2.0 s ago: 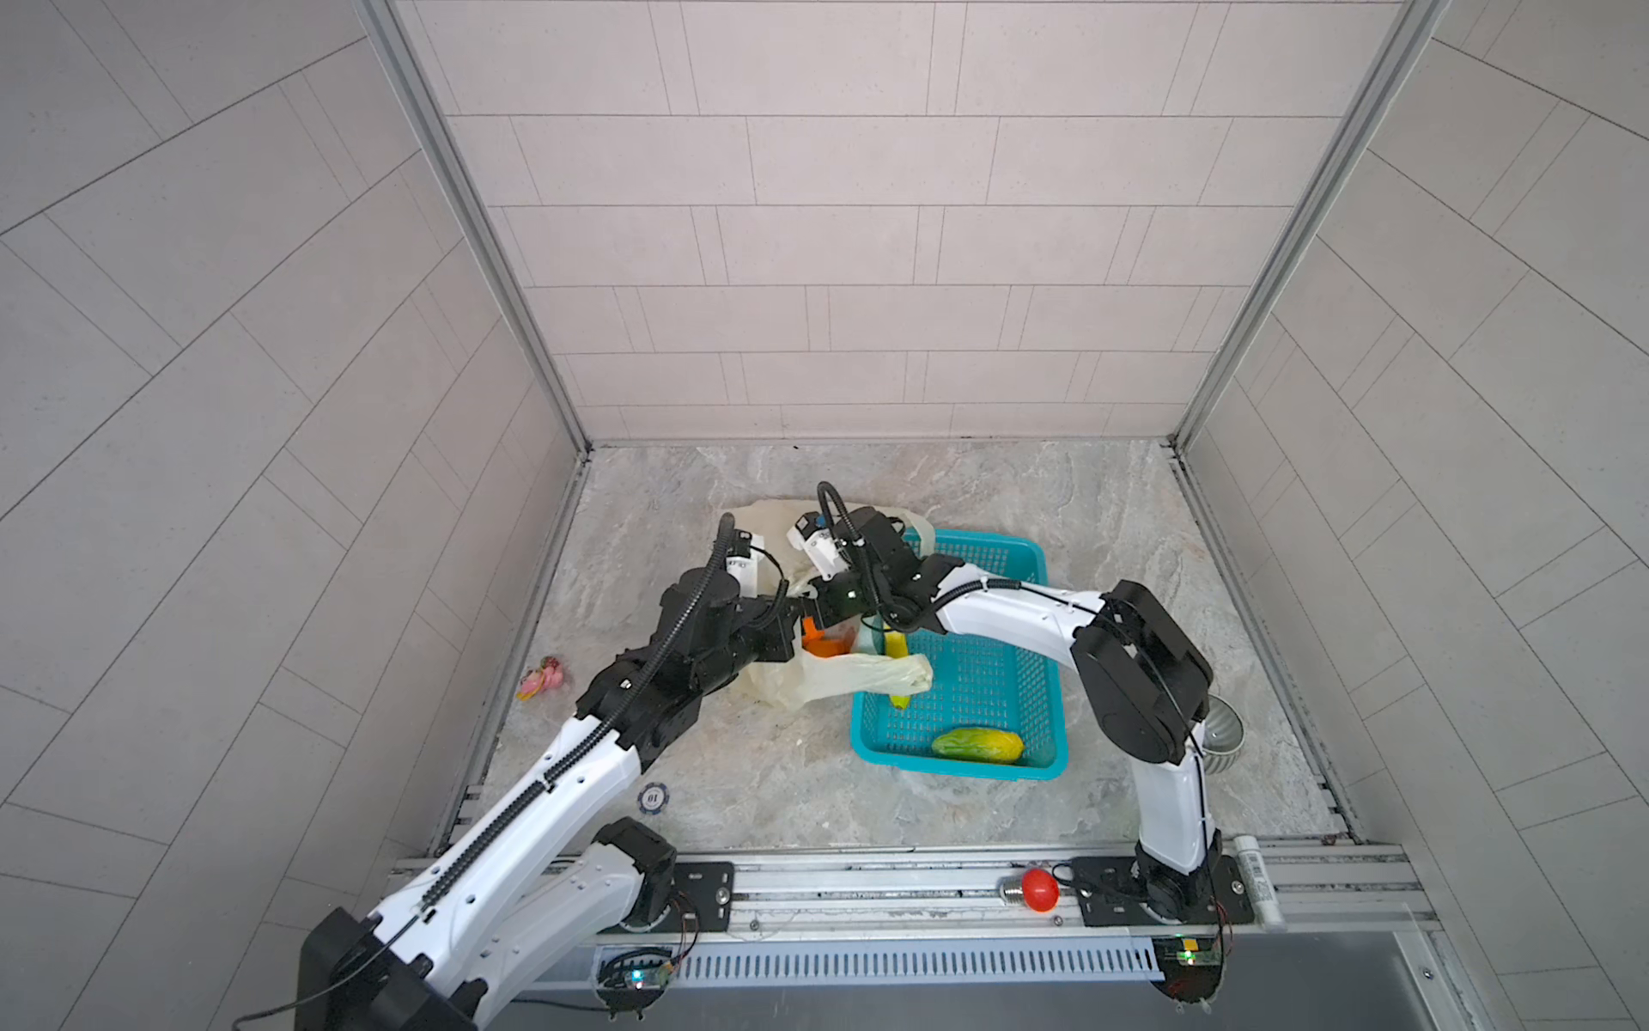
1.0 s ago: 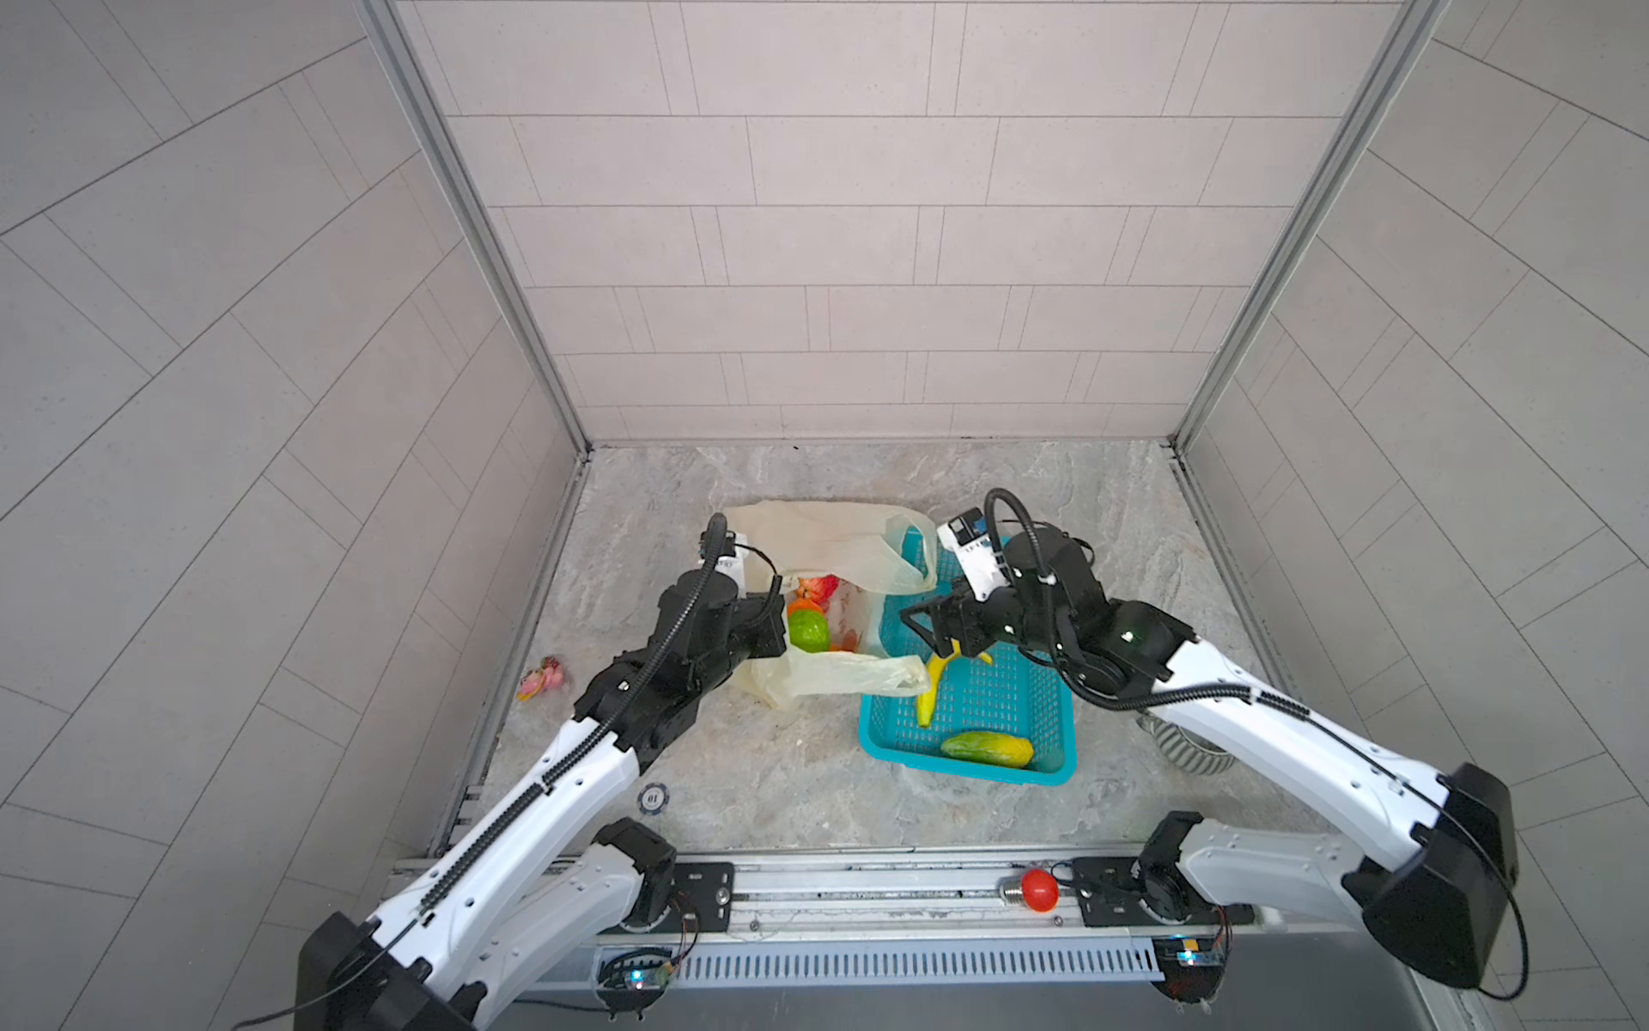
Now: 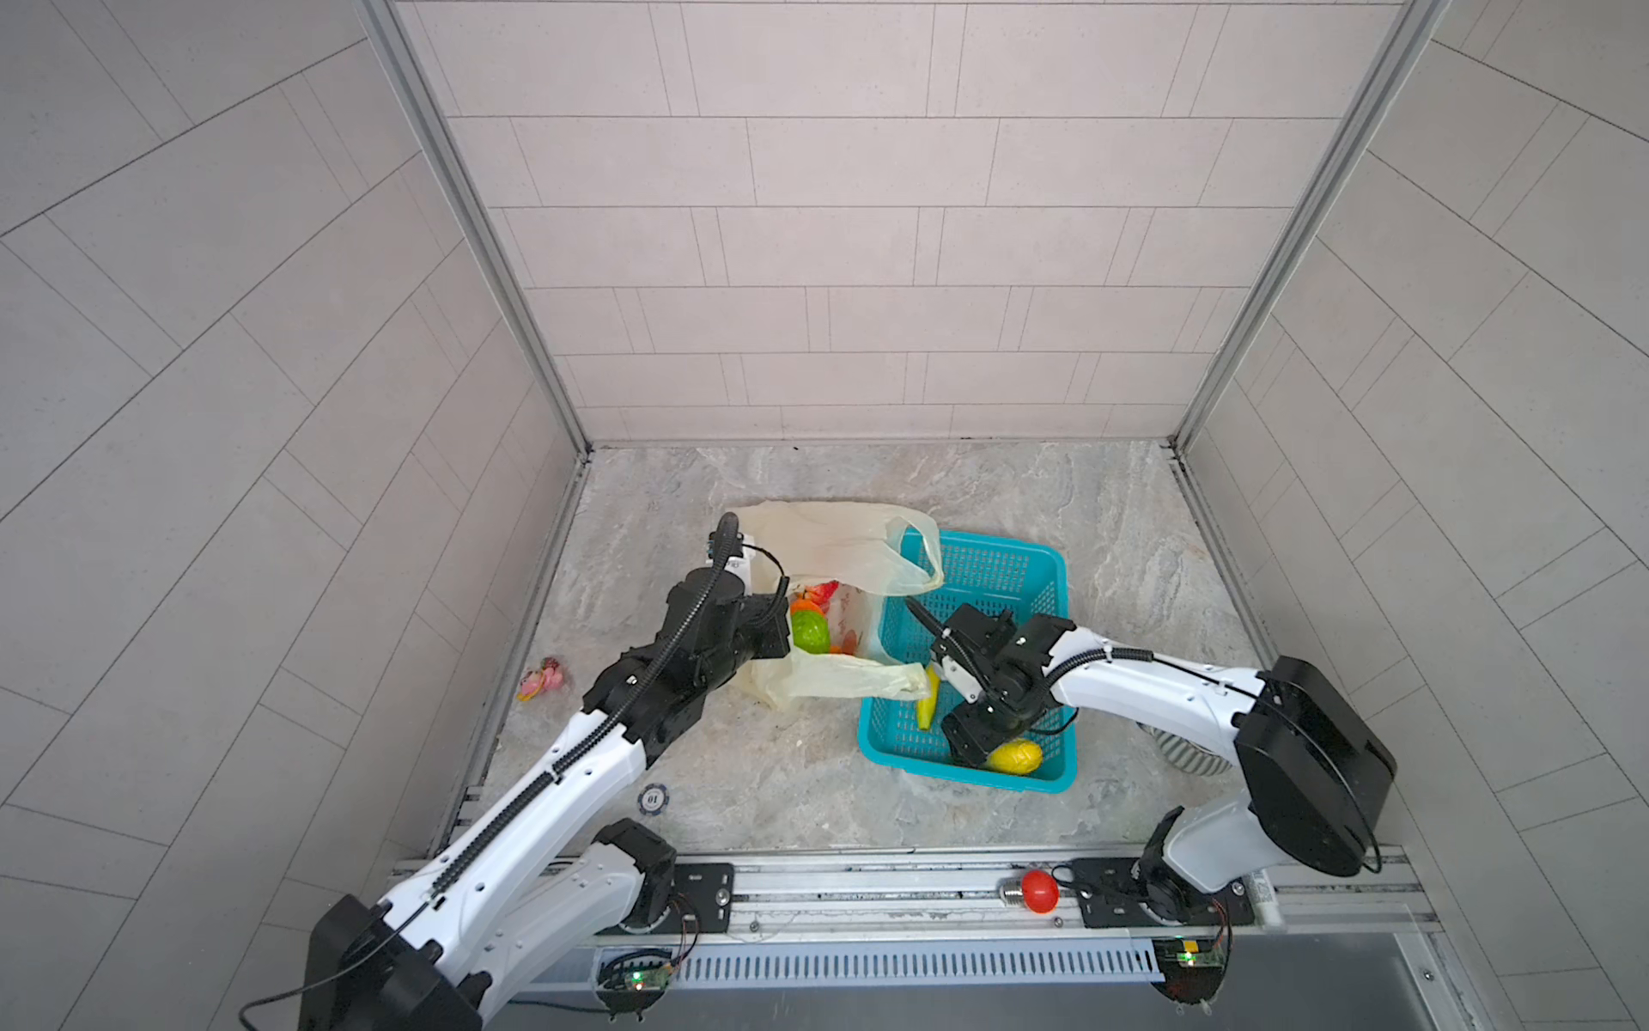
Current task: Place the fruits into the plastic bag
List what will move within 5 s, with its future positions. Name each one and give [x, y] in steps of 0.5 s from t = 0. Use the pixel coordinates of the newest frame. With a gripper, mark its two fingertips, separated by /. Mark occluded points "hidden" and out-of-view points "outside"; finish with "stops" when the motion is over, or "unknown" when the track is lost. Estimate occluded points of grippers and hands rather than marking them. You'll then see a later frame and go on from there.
yellow-green papaya: [997, 753] [1002, 728] [1009, 729] [1007, 733] [1007, 737] [1005, 735] [1005, 724] [907, 608] [819, 626] [807, 575] hidden
right gripper: [971, 763]/[946, 735] [992, 724]/[966, 694] [999, 733]/[973, 702] [1002, 752]/[975, 721] [1000, 761]/[975, 729] [989, 742]/[969, 709] [997, 732]/[971, 701] [927, 642]/[894, 606] [840, 642]/[804, 618] [817, 585]/[799, 564] [845, 598]/[817, 570]

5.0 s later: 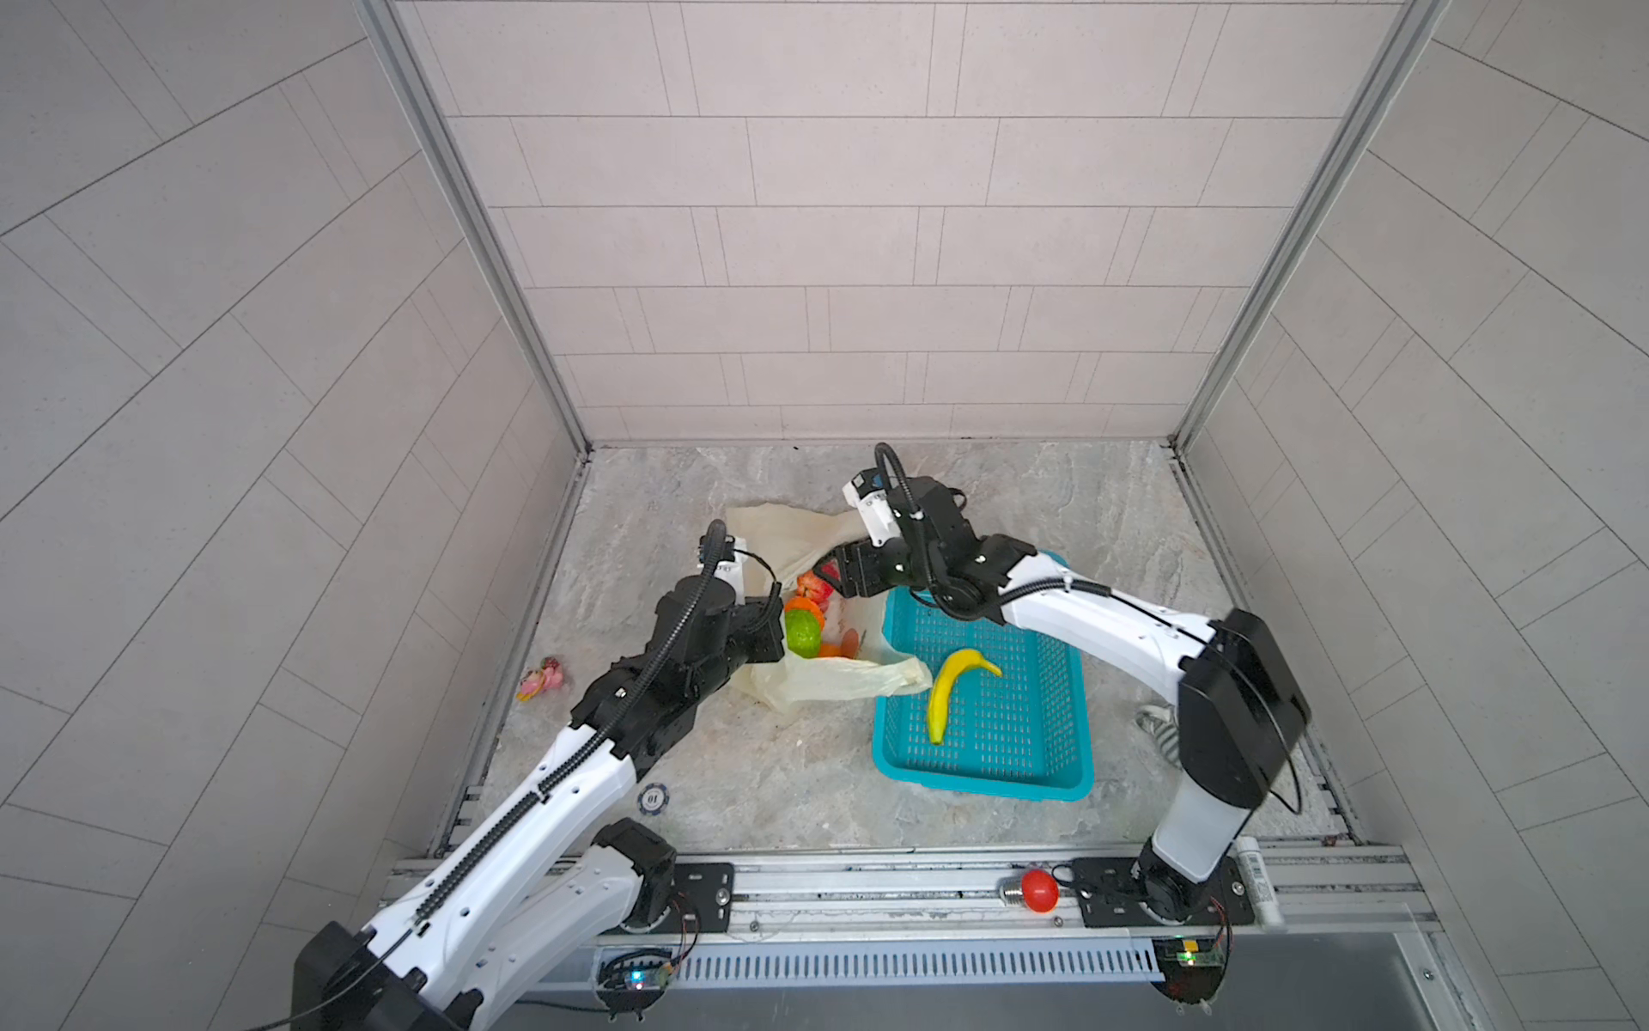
yellow banana: [951, 680] [951, 680] [951, 680] [948, 680] [957, 683] [966, 672] [952, 648] [880, 642] [822, 632] [819, 612] [808, 607]
right gripper: [845, 598]/[817, 570] [904, 646]/[871, 616] [941, 698]/[916, 676] [940, 717]/[920, 699] [953, 706]/[933, 686] [963, 694]/[943, 669] [957, 677]/[938, 641] [886, 673]/[872, 639] [830, 658]/[818, 627] [829, 614]/[808, 593] [827, 632]/[802, 611]

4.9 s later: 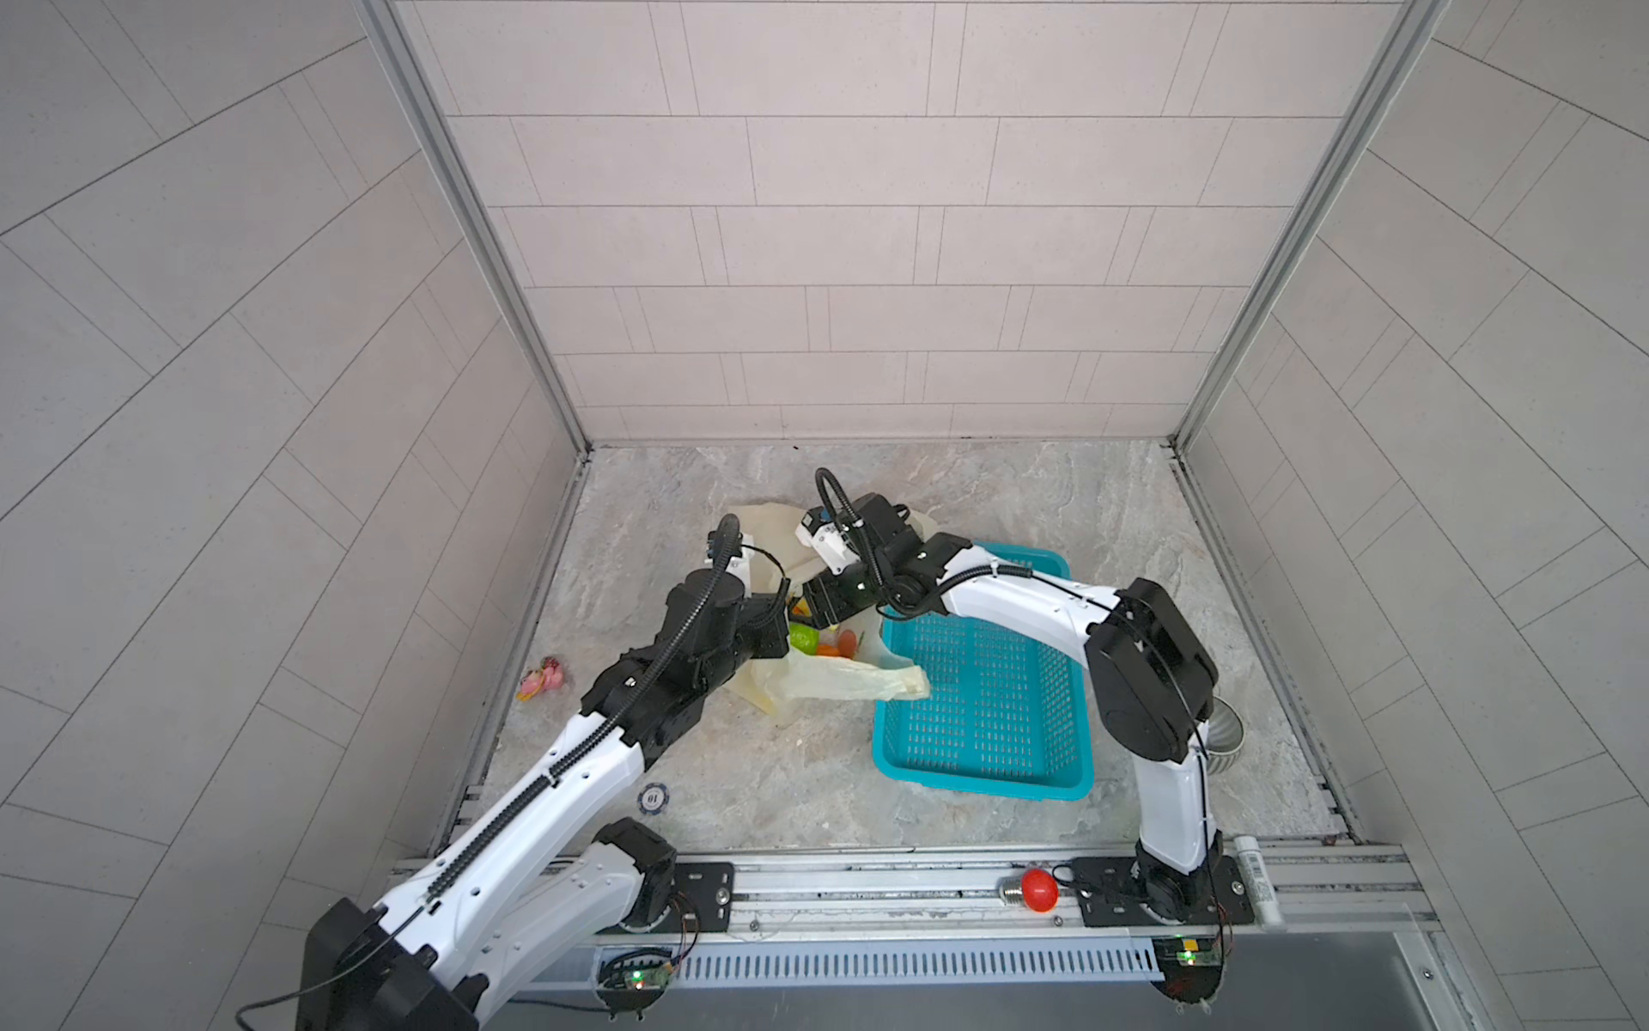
yellow-green papaya: hidden hidden hidden hidden hidden hidden hidden [796, 526] [858, 534] [866, 530] [872, 529]
cream plastic bag: [819, 608] [819, 610] [819, 611] [815, 611] [810, 609] [807, 606] [801, 602] [809, 557] [830, 559] [841, 556] [852, 555]
left gripper: [788, 616]/[788, 626] [783, 615]/[783, 625] [778, 613]/[778, 624] [782, 611]/[782, 624] [785, 592]/[785, 628] [788, 586]/[786, 631] [761, 580]/[765, 631] [721, 577]/[734, 634] [714, 580]/[729, 634] [722, 572]/[736, 629] [693, 573]/[706, 631]
right gripper: [814, 626]/[791, 606] [878, 657]/[844, 630] [938, 691]/[894, 660] [891, 656]/[875, 636] [883, 614]/[873, 598] [873, 587]/[863, 574] [866, 565]/[855, 551] [873, 500]/[863, 482] [861, 513]/[850, 495] [898, 529]/[870, 493] [951, 553]/[943, 509]

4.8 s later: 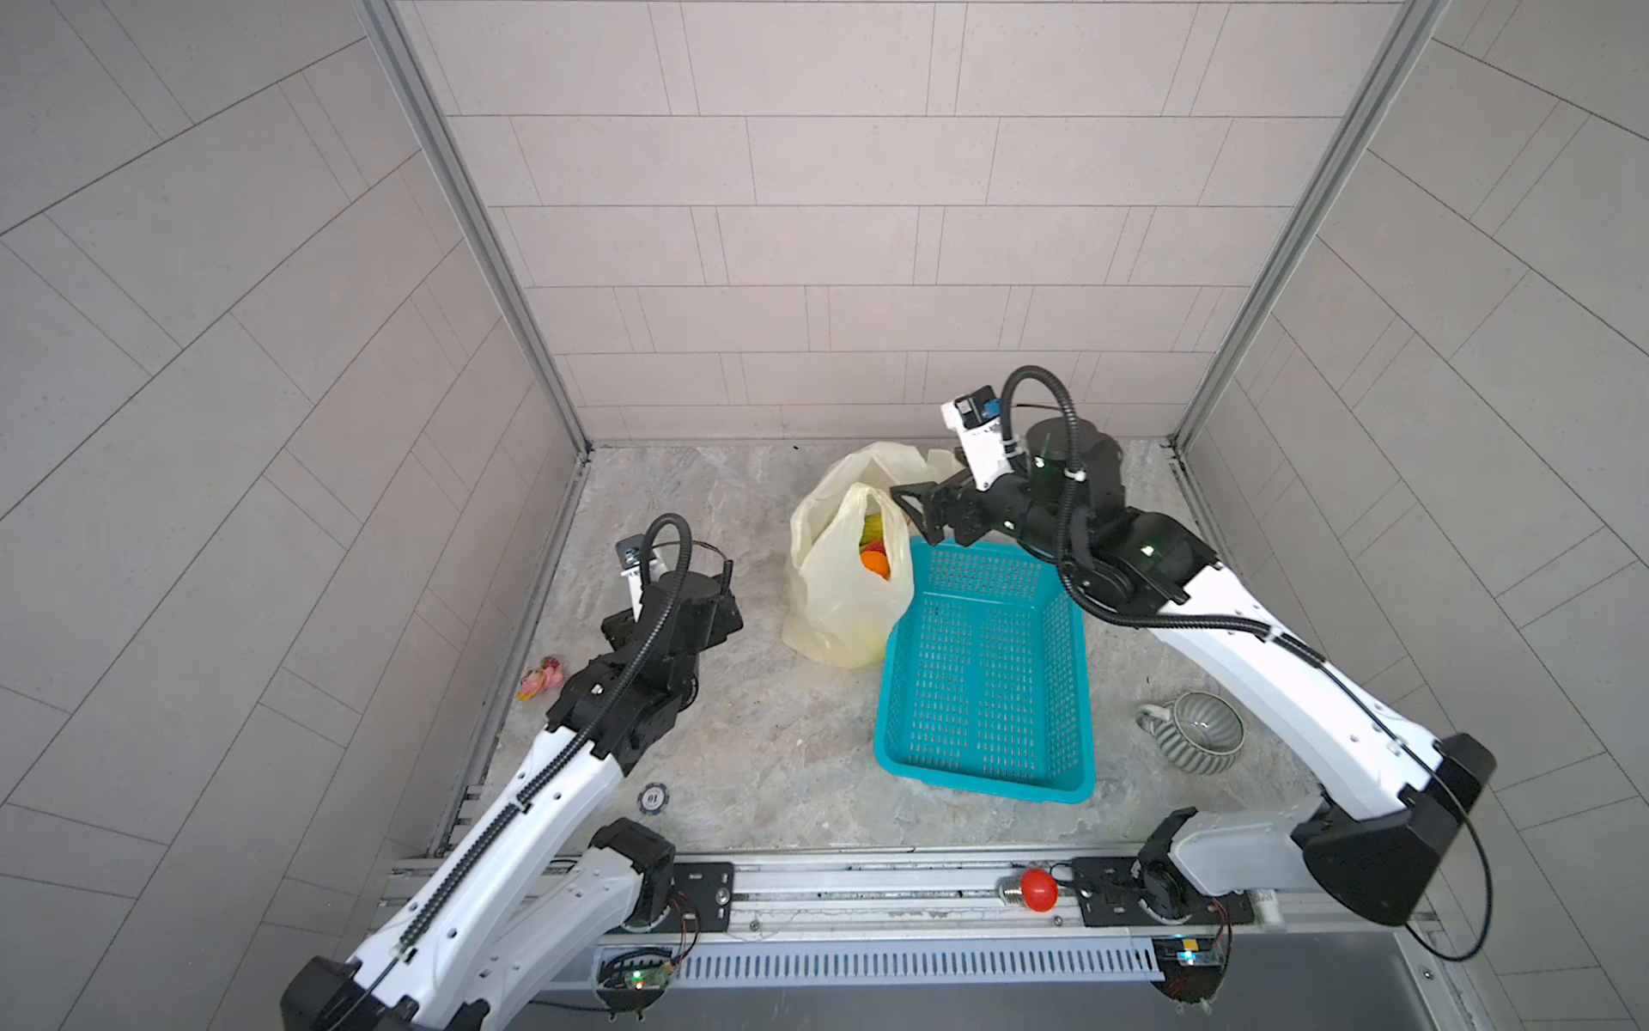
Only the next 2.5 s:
teal plastic basket: [987, 670] [987, 670] [992, 668] [1013, 661] [1028, 655] [1026, 655]
left gripper: [727, 564]/[739, 626] [627, 590]/[640, 641] [582, 604]/[593, 646] [612, 601]/[620, 640] stops
right gripper: [928, 541]/[891, 490] [997, 575]/[1044, 548] [1039, 592]/[1136, 583] [1049, 583]/[1144, 583] stops

